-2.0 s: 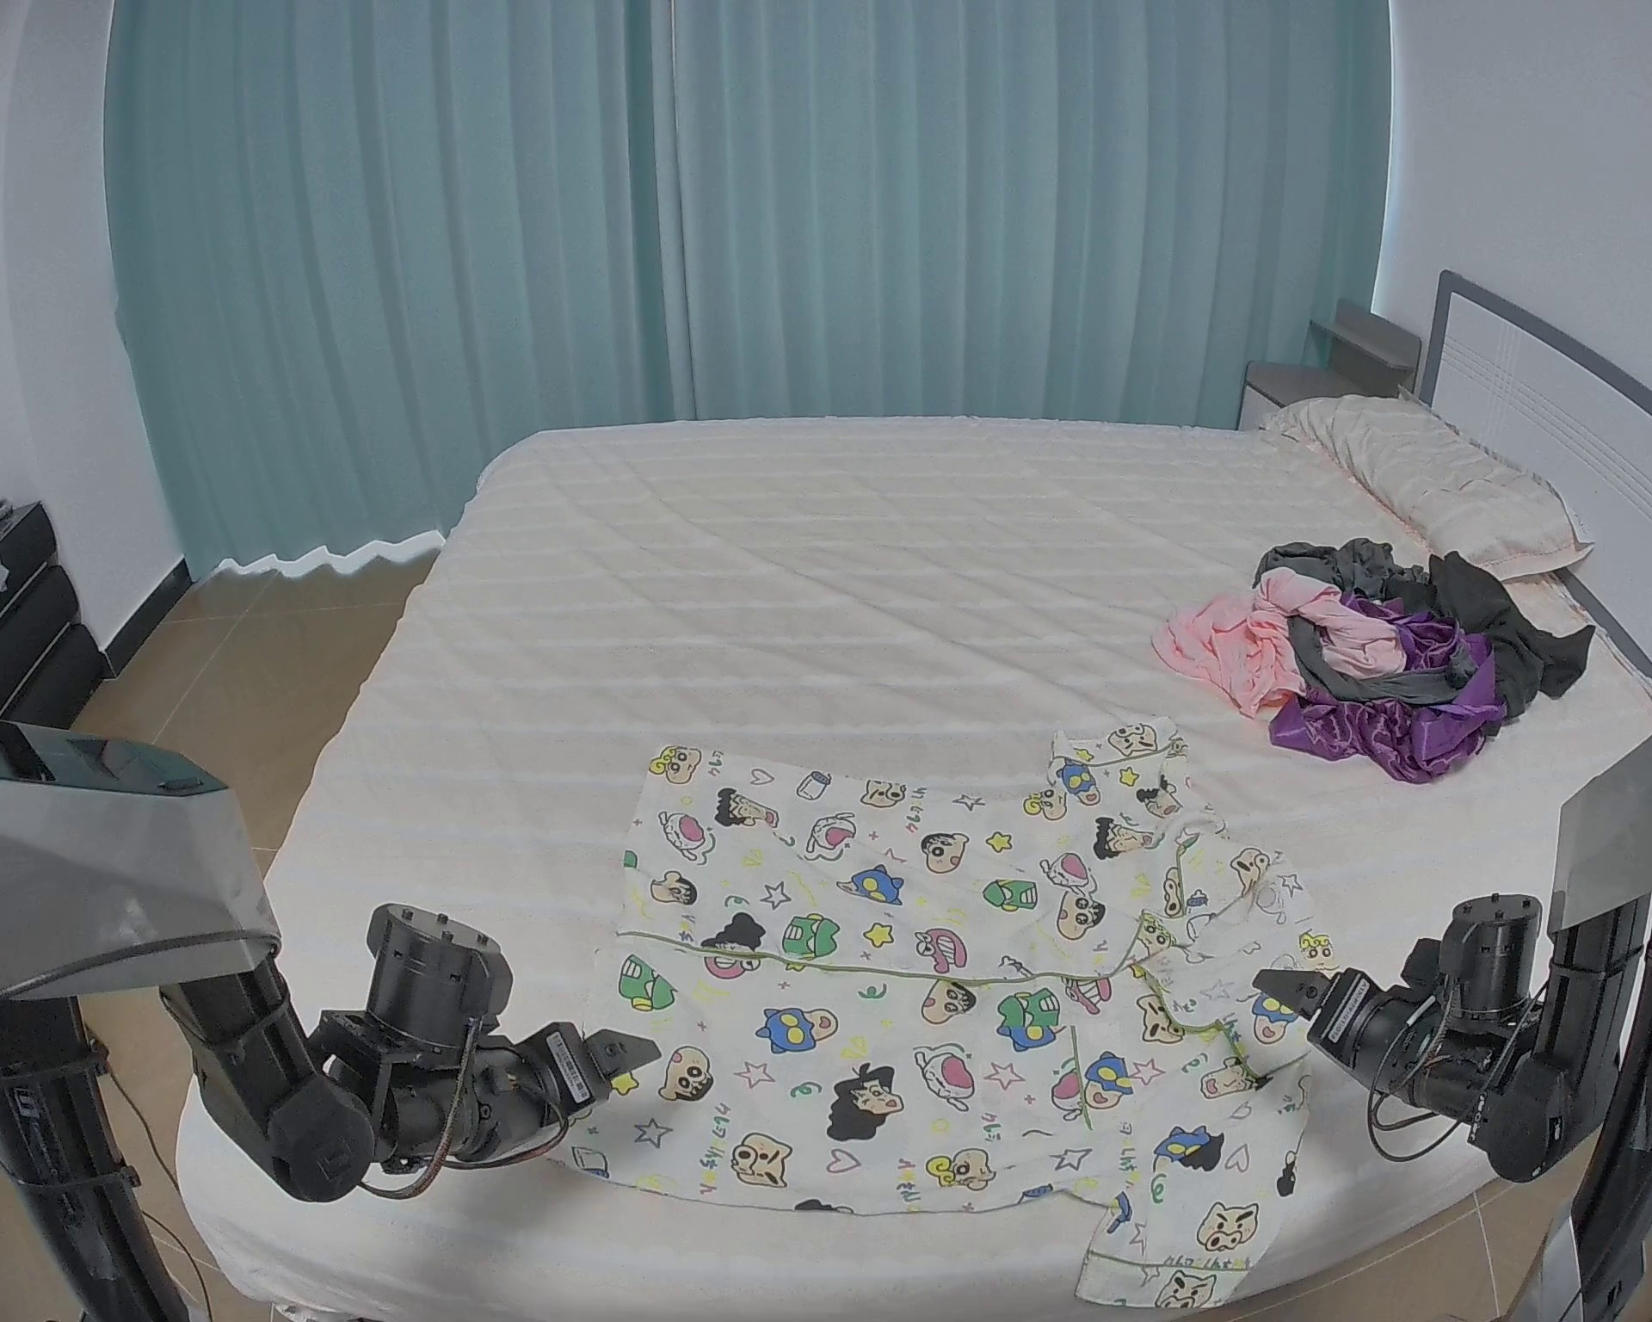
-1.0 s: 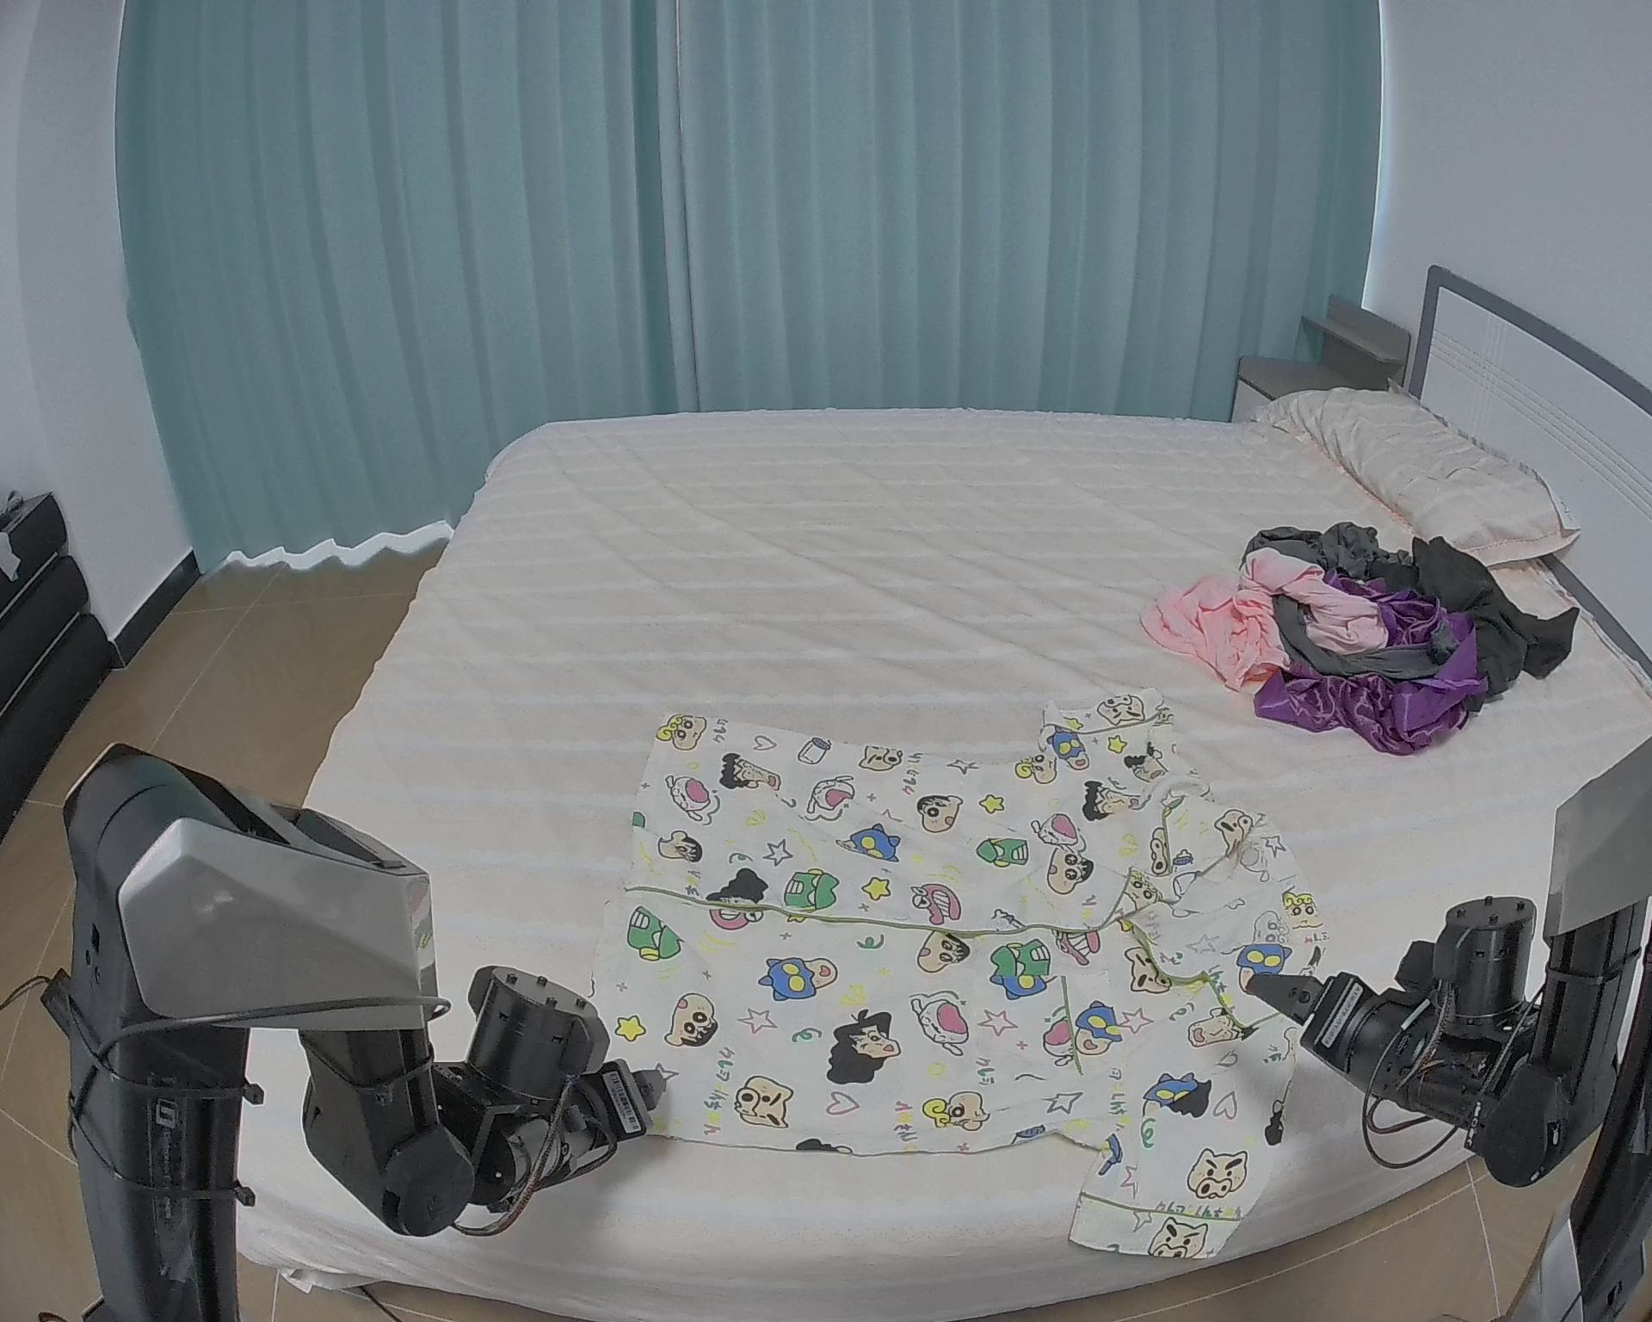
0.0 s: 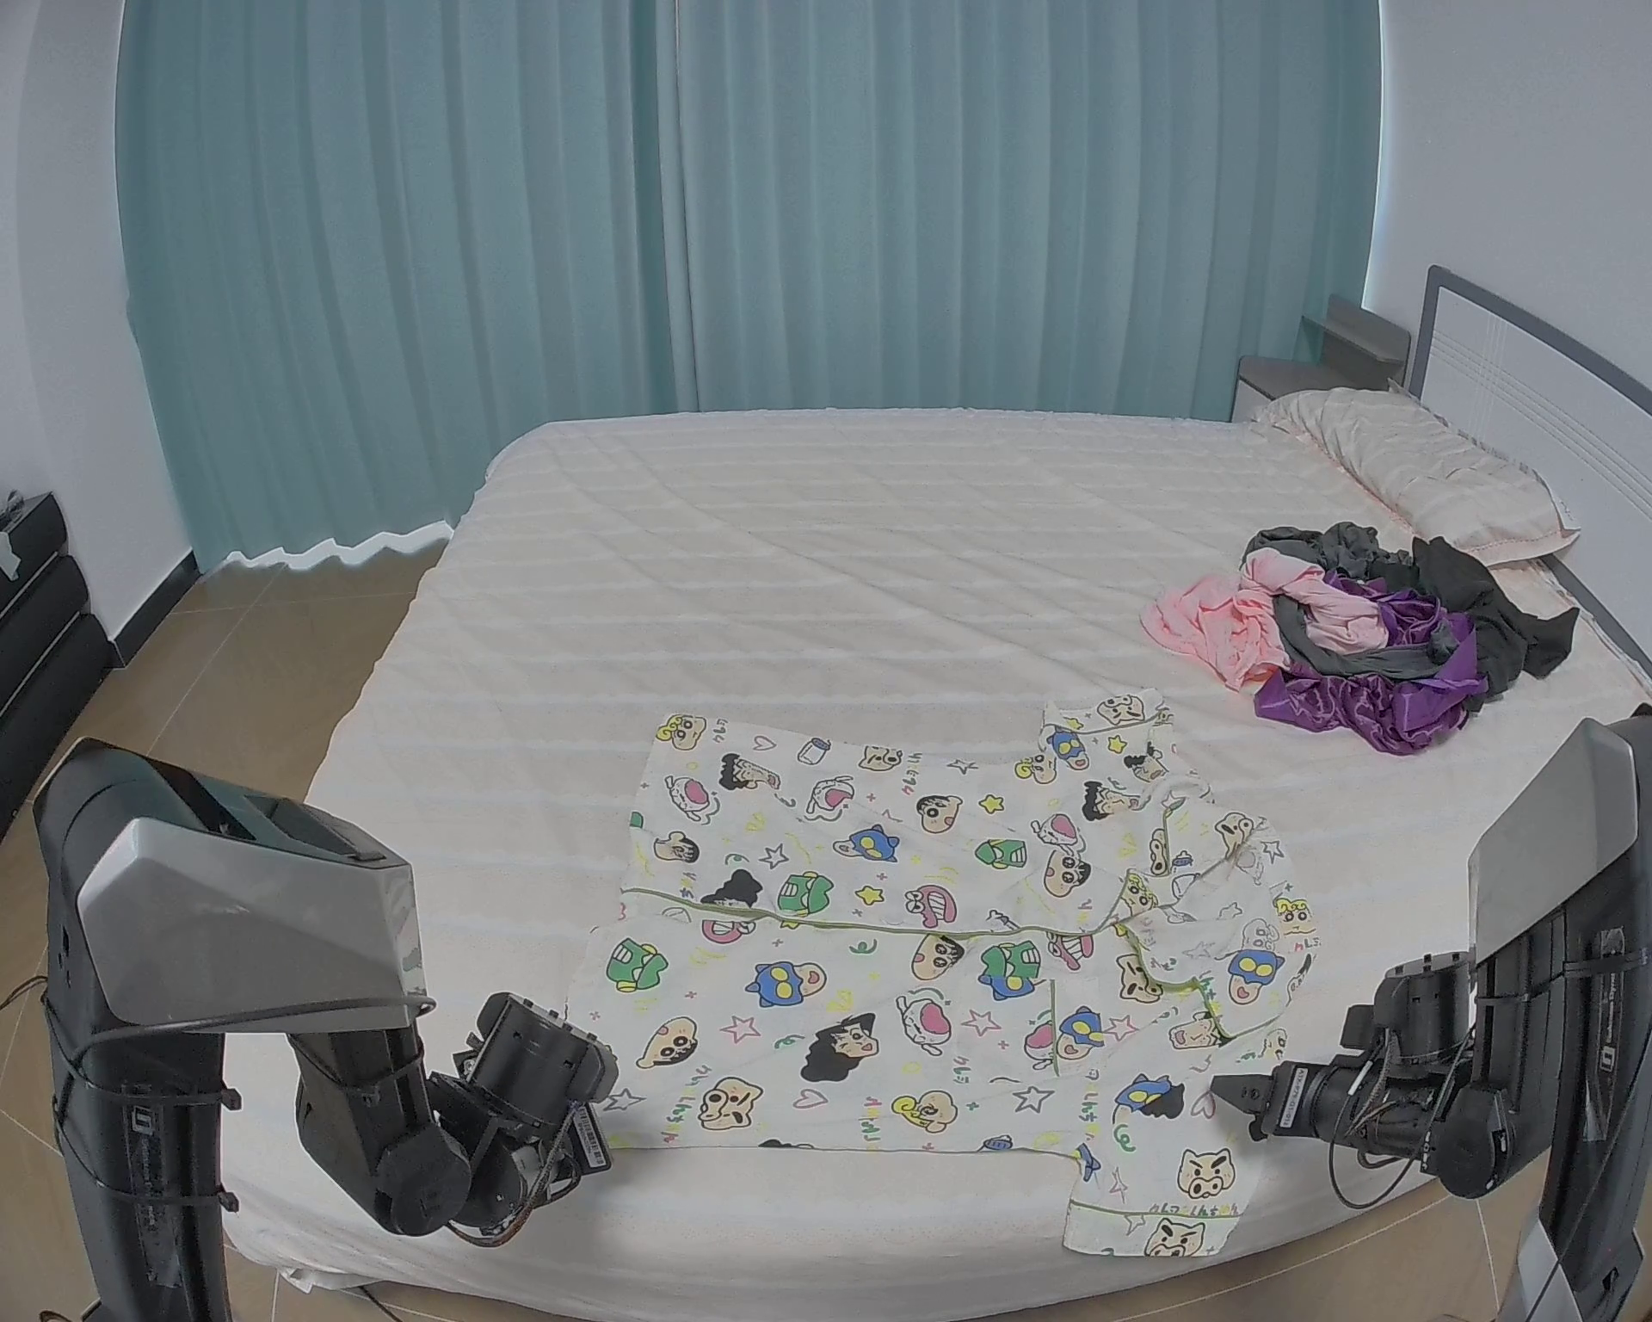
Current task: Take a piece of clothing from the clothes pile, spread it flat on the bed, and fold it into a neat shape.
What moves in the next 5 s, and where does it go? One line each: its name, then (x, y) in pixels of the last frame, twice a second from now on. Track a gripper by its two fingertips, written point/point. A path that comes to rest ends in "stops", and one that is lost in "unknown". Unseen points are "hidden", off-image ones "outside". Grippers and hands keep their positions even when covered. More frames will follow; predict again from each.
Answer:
robot's right gripper: (1220, 1083)/(1307, 1092) (1175, 1076)/(1260, 1097) (1202, 1083)/(1285, 1116) (1199, 1107)/(1247, 1116) (1248, 1009)/(1252, 1010) (1224, 988)/(1298, 1004) (1264, 1023)/(1346, 1044) (1205, 1117)/(1294, 1111) (1214, 1125)/(1252, 1122) (1265, 1129)/(1269, 1129) (1314, 1170)/(1319, 1169)

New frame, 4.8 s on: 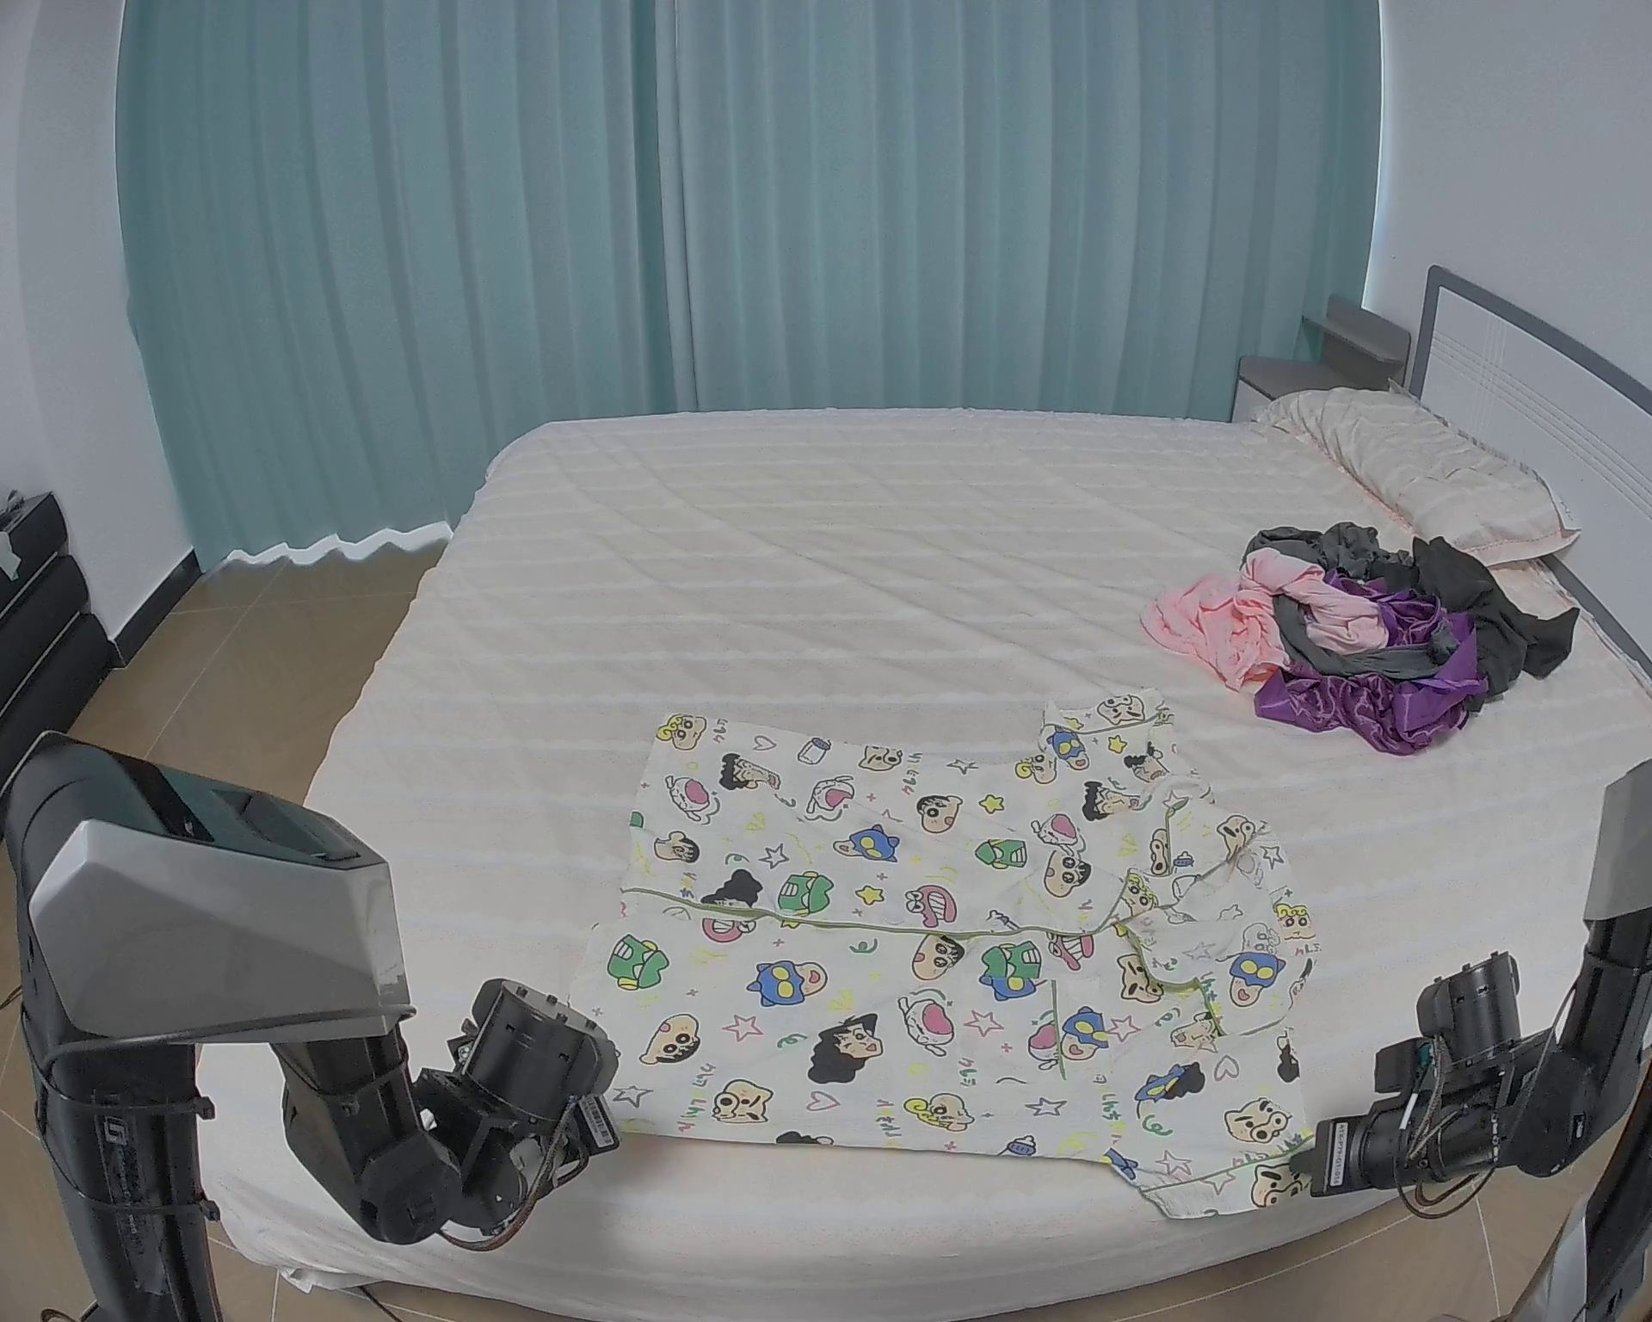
white cartoon-print pajama shirt: (950, 948) (950, 975) (950, 1003) (950, 1034) (946, 1031) (942, 1020) (937, 988) (937, 973) (937, 962) stops
robot's left gripper: (554, 1107)/(559, 1105) (545, 1174)/(551, 1173) (538, 1224)/(544, 1223) (535, 1266)/(541, 1266) (548, 1253)/(554, 1253) (572, 1133)/(578, 1132) (576, 1040)/(581, 1037) (610, 988)/(614, 985) (601, 967)/(605, 964) (600, 964)/(605, 960) (545, 1006)/(629, 930)
robot's right gripper: (1294, 1162)/(1299, 1162) (1337, 1166)/(1342, 1165) (1356, 1198)/(1361, 1197) (1368, 1227)/(1373, 1225) (1373, 1210)/(1377, 1209) (1364, 1125)/(1369, 1124) (1333, 1057)/(1338, 1057) (1311, 988)/(1315, 989) (1291, 967)/(1295, 968) (1273, 933)/(1277, 936) (1250, 880)/(1321, 950)

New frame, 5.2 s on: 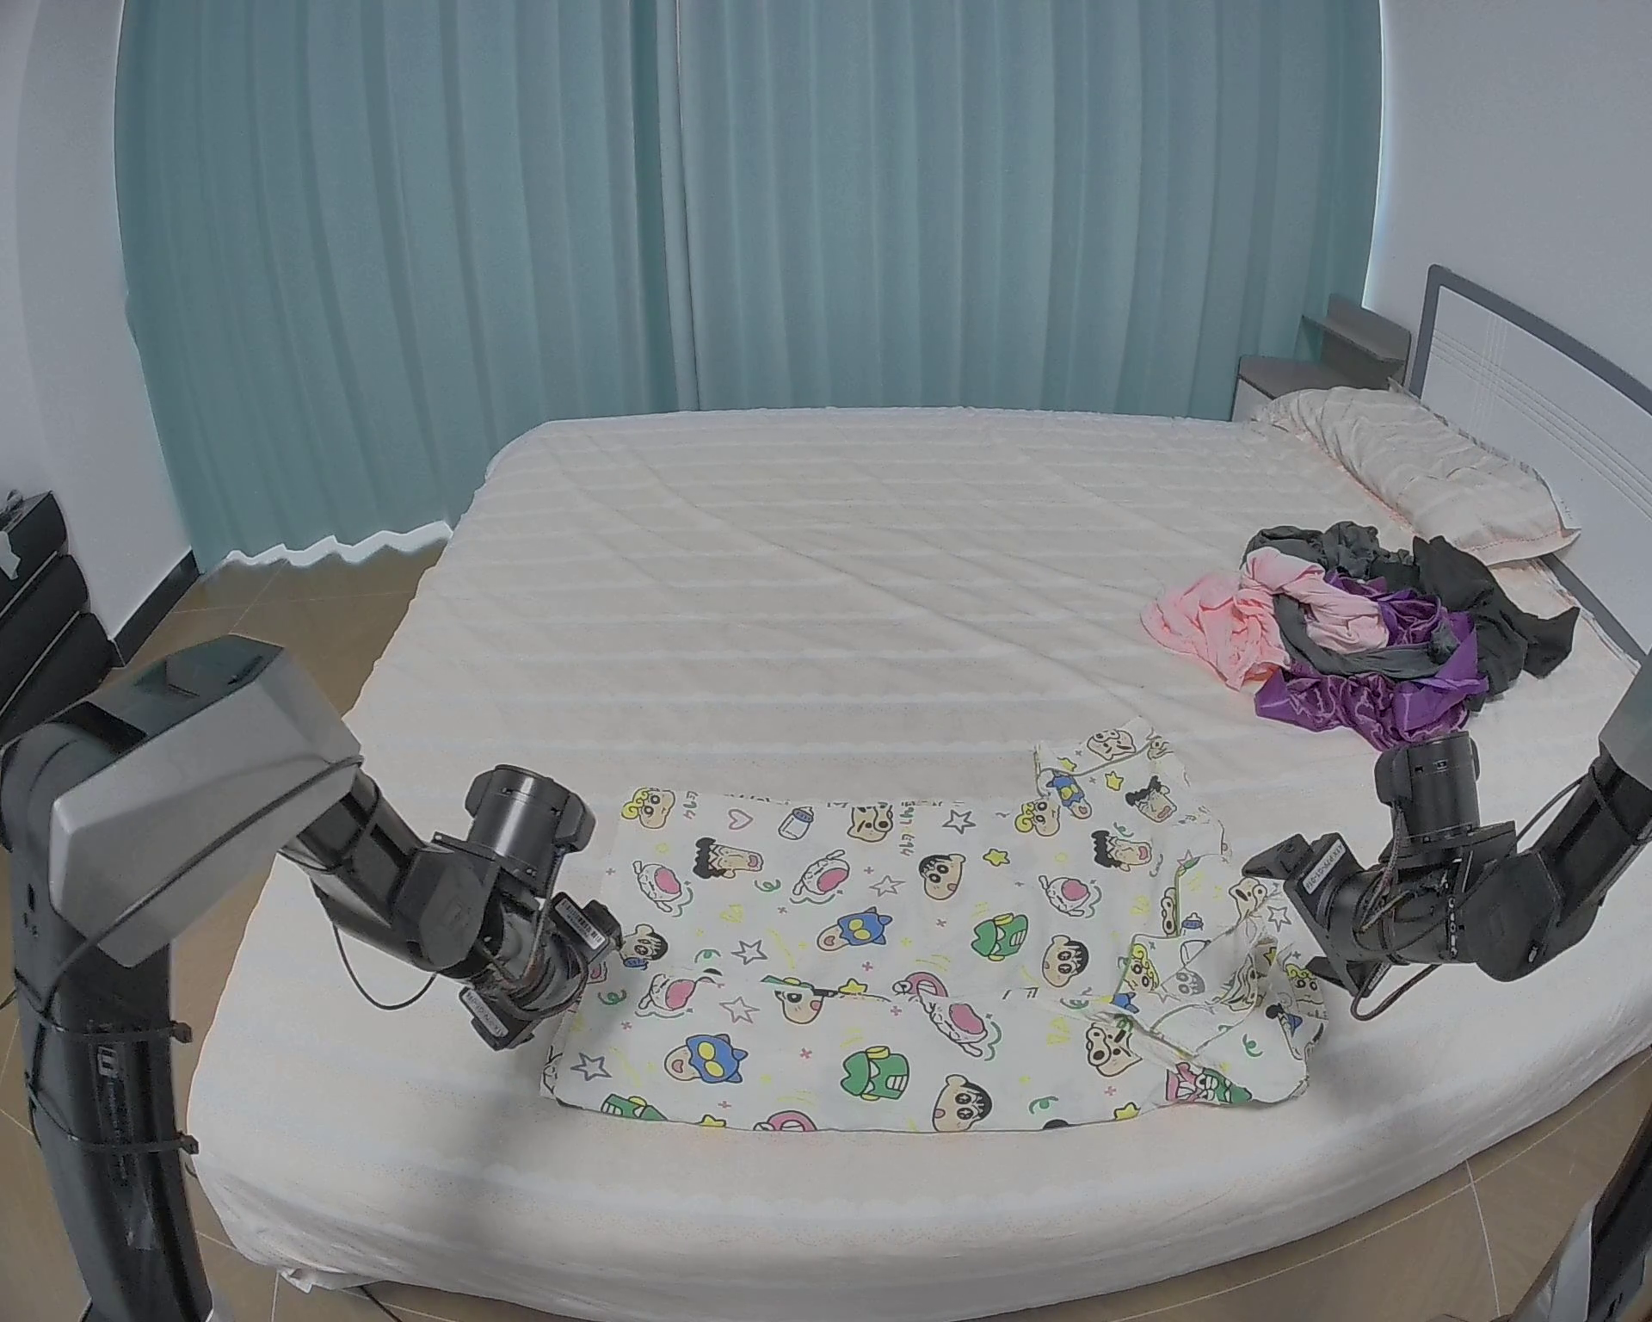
robot's left gripper: (532, 1029)/(615, 948) (529, 1085)/(601, 983) stops
robot's right gripper: (1249, 872)/(1310, 961) (1214, 908)/(1276, 998) (1196, 939)/(1261, 1021) (1201, 959)/(1241, 1002) (1244, 992)/(1247, 995) (1265, 1023)/(1269, 1026) (1217, 1055)/(1299, 1112) (1264, 1025)/(1346, 1088) (1247, 992)/(1321, 1055) (1267, 993)/(1336, 1058) (1292, 1024)/(1299, 1032)

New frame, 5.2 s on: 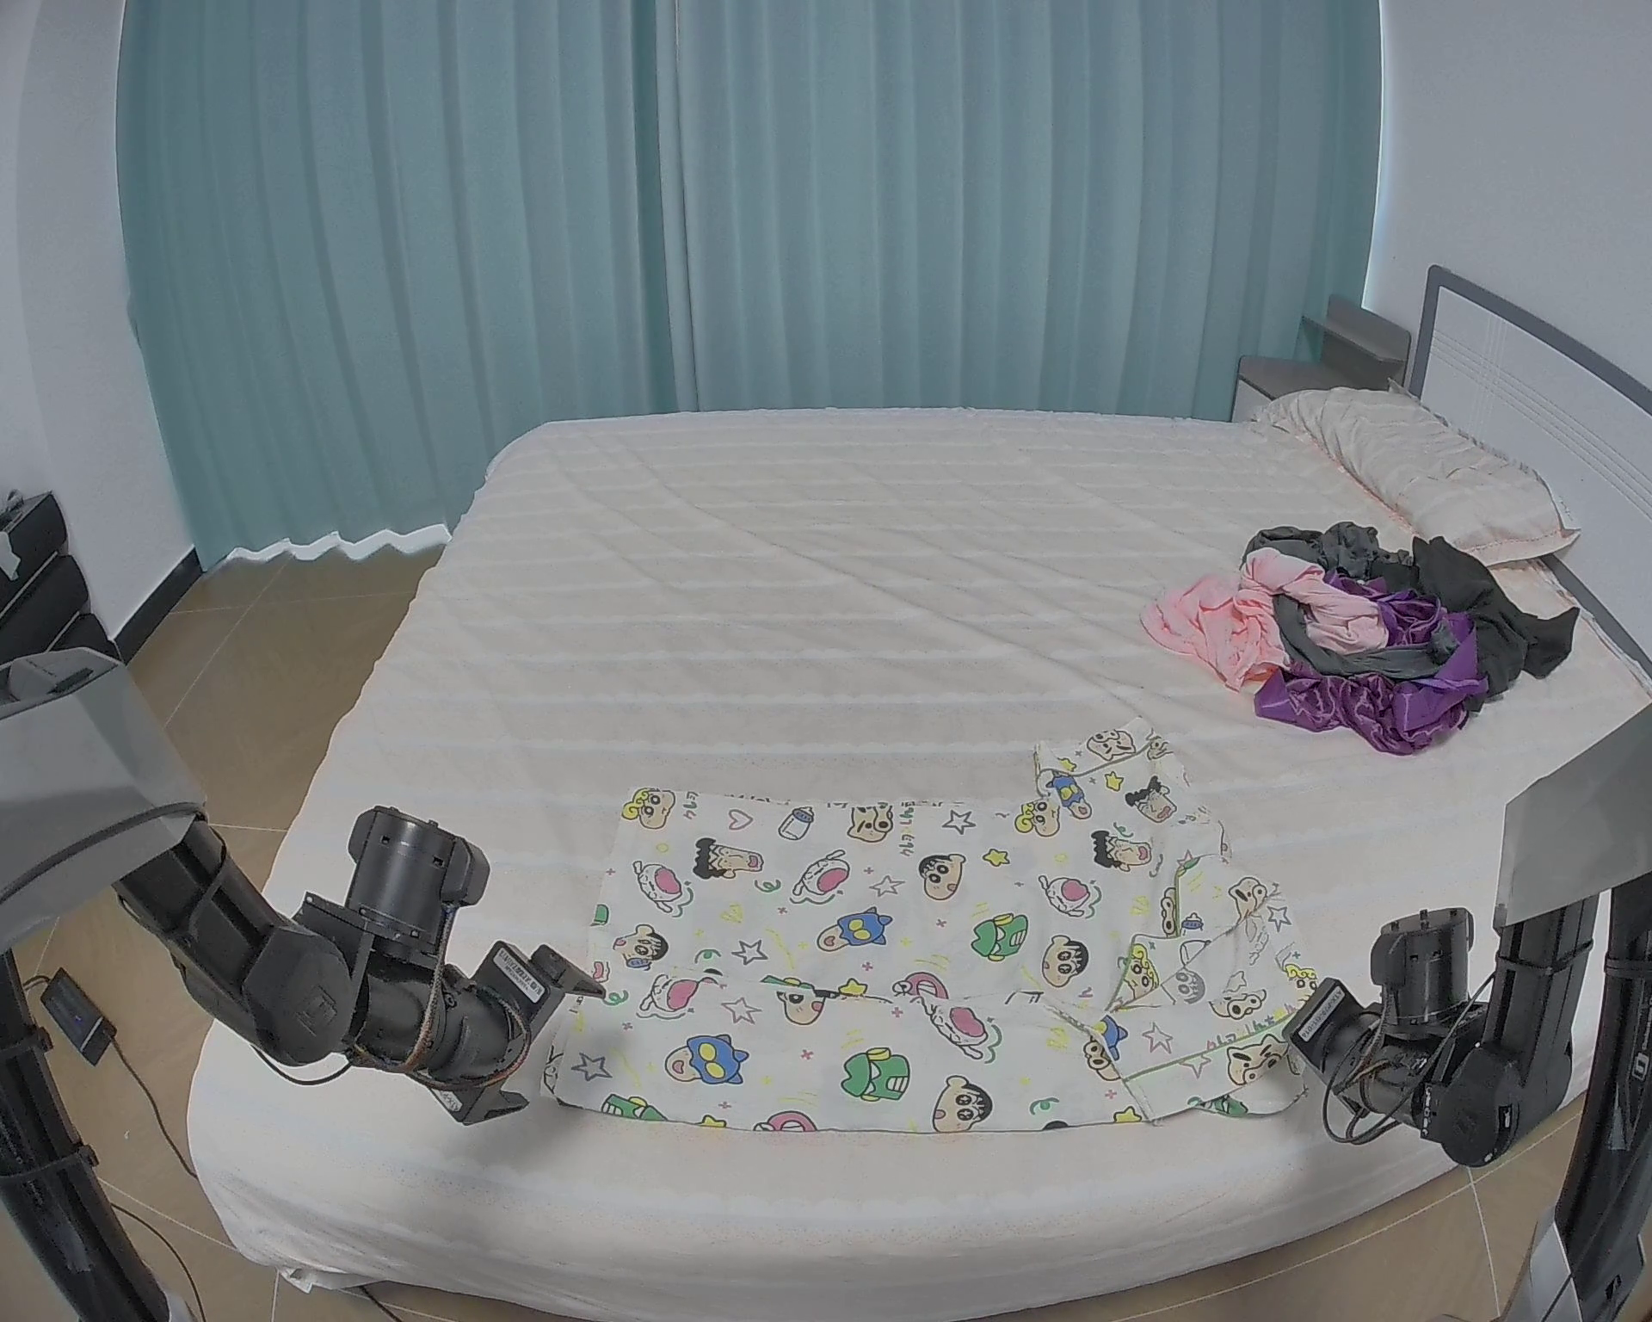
white cartoon-print pajama shirt: (937, 958) (937, 958) (937, 958) (937, 958) (937, 958) (937, 958) (937, 958) (937, 958) (939, 987) (941, 1015) (942, 1033)
robot's left gripper: (526, 1096)/(599, 994) (526, 1096)/(599, 994) (526, 1096)/(599, 994) (527, 1097)/(600, 995) (529, 1092)/(601, 990) (529, 1094)/(601, 992) (529, 1094)/(601, 992) (529, 1094)/(601, 992) (527, 1091)/(598, 989) (519, 1095)/(608, 1013) (521, 1074)/(627, 1052)
robot's right gripper: (1296, 1028)/(1298, 1030) (1311, 1036)/(1314, 1038) (1284, 1043)/(1325, 1077) (1191, 1023)/(1276, 1071) (1024, 1001)/(1127, 1042) (955, 1030)/(1067, 1054) (965, 985)/(1074, 1011) (962, 933)/(1071, 965) (1111, 962)/(1218, 999) (1201, 987)/(1296, 1027) (1201, 1006)/(1296, 1043)

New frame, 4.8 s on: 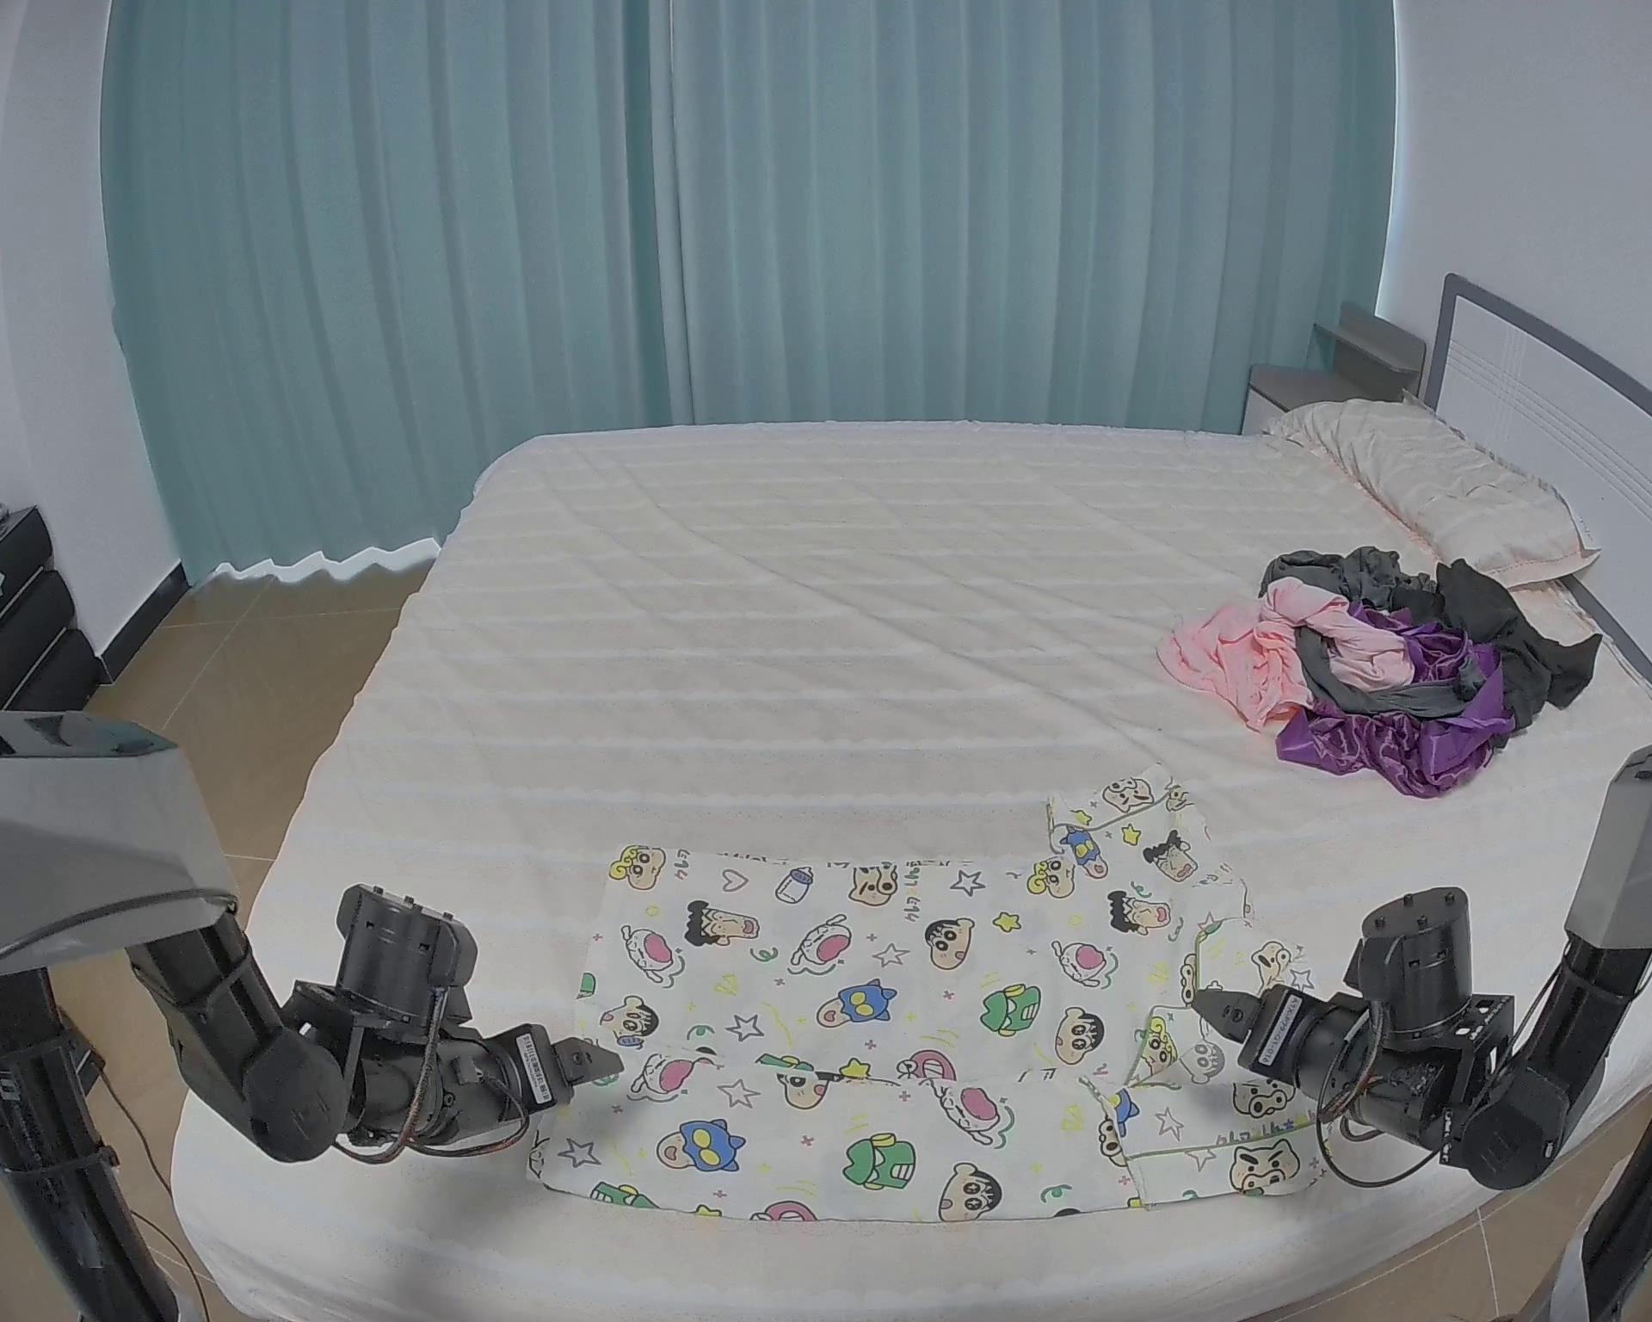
robot's left gripper: (509, 1103)/(616, 1065) (521, 1119)/(629, 1124) (550, 1155)/(600, 1158) (556, 1182)/(561, 1182) (531, 1186)/(580, 1190) (480, 1125)/(583, 1112) (532, 1087)/(628, 1059) (566, 1061)/(663, 1053) (564, 1079)/(665, 1076) stops
robot's right gripper: (1202, 997)/(1296, 1036) (1201, 1015)/(1295, 1050) (1201, 1017)/(1295, 1052) (1202, 1018)/(1296, 1053) (1216, 1021)/(1311, 1053) (1244, 1063)/(1325, 1076) (1271, 1078)/(1339, 1068) (1248, 1105)/(1311, 1088) (1242, 1099)/(1306, 1080) (1249, 1119)/(1280, 1109) (1276, 1080)/(1280, 1079)

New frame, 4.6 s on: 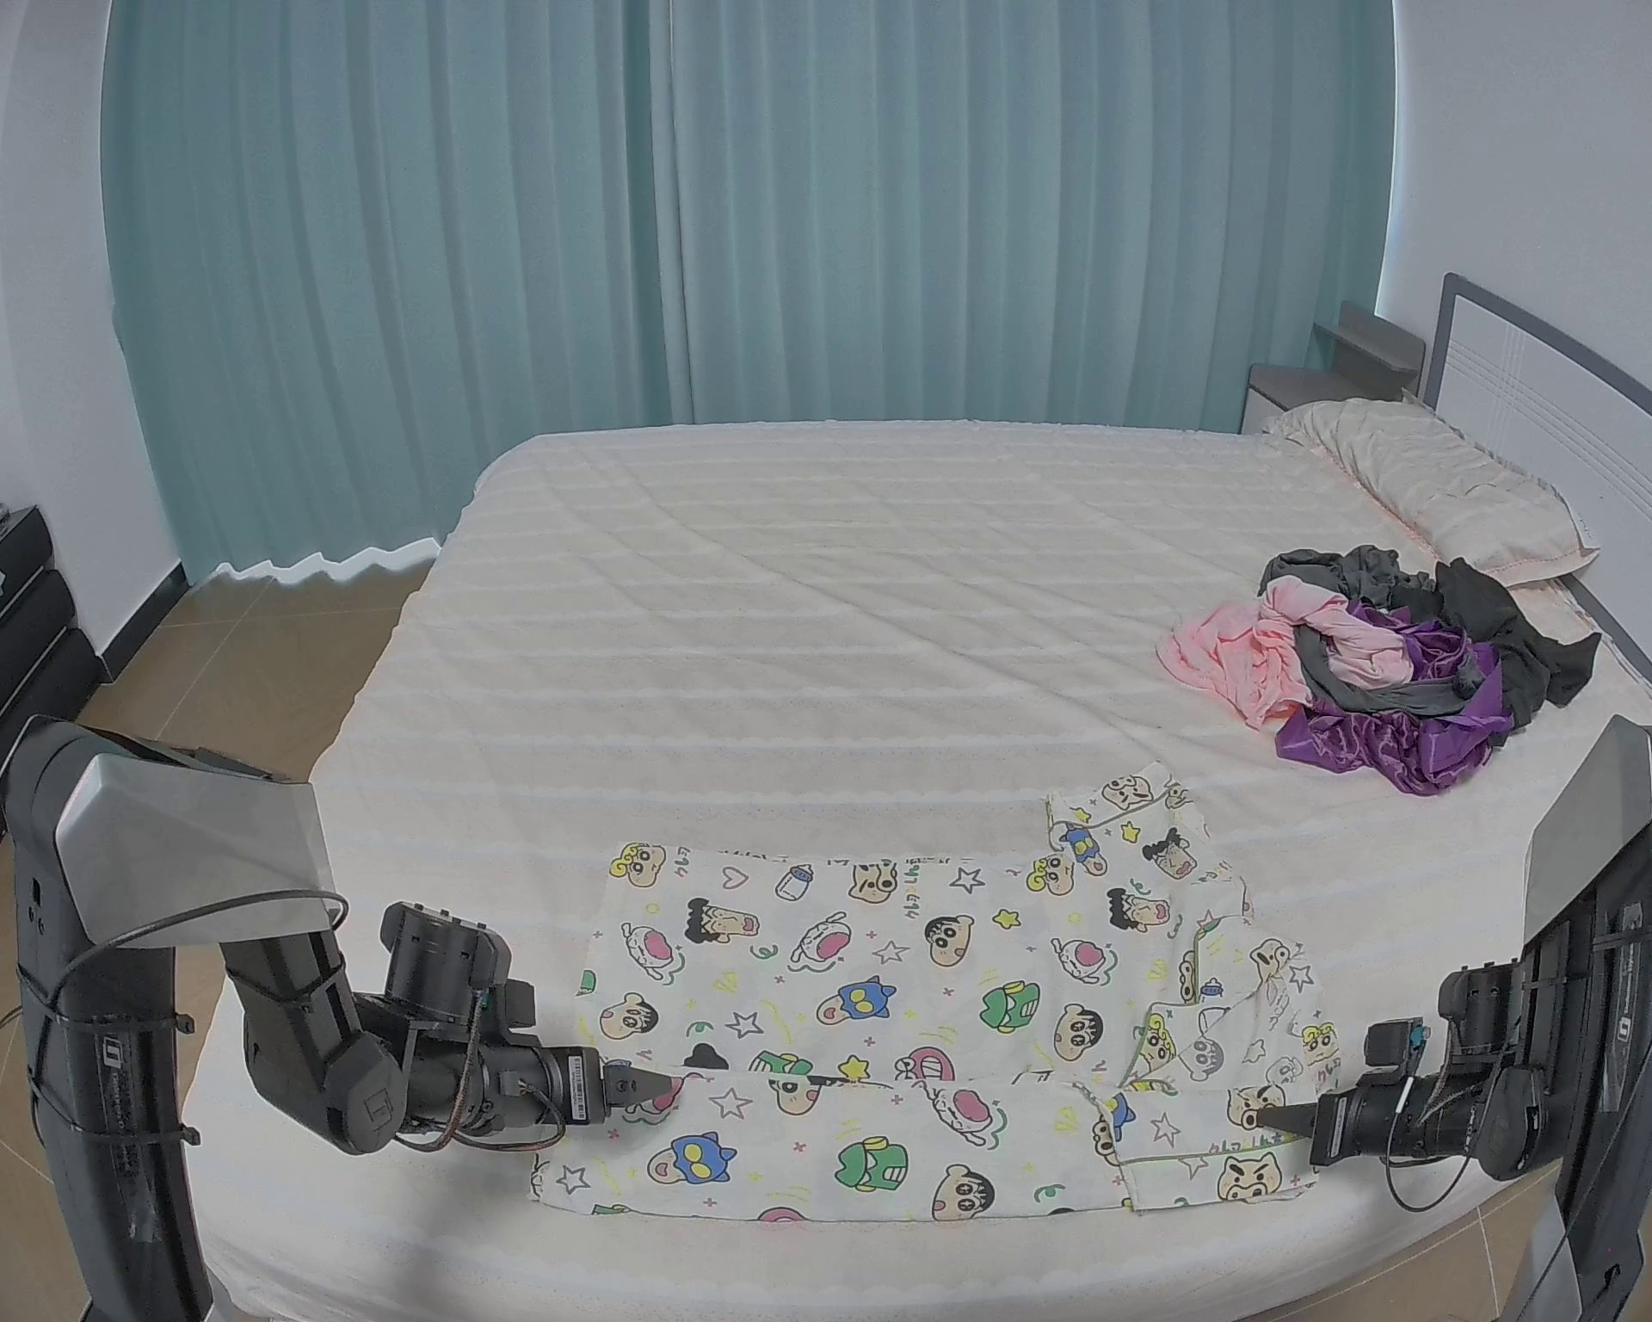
white cartoon-print pajama shirt: (937, 1035) (937, 1031) (937, 1028) (937, 1028) (937, 1028) (933, 1026) (908, 1030) (880, 1041) stops
robot's left gripper: (564, 1084)/(666, 1083) (563, 1077)/(668, 1078) (565, 1080)/(669, 1080) (538, 1036)/(635, 1009) (534, 1019)/(629, 986) (536, 1018)/(631, 985) (534, 1013)/(629, 980) (520, 946)/(611, 899) (528, 869)/(618, 825) (541, 884)/(628, 848) (544, 886)/(634, 860)
robot's right gripper: (1261, 1116)/(1270, 1113) (1280, 1071)/(1283, 1070) (1254, 1063)/(1292, 1056) (1256, 1008)/(1328, 1023) (1249, 992)/(1323, 1004) (1249, 989)/(1323, 1001) (1250, 990)/(1323, 1001) (1244, 995)/(1318, 1005) (1232, 1007)/(1312, 1014) (1217, 1012)/(1297, 1023) (1210, 1015)/(1289, 1025)

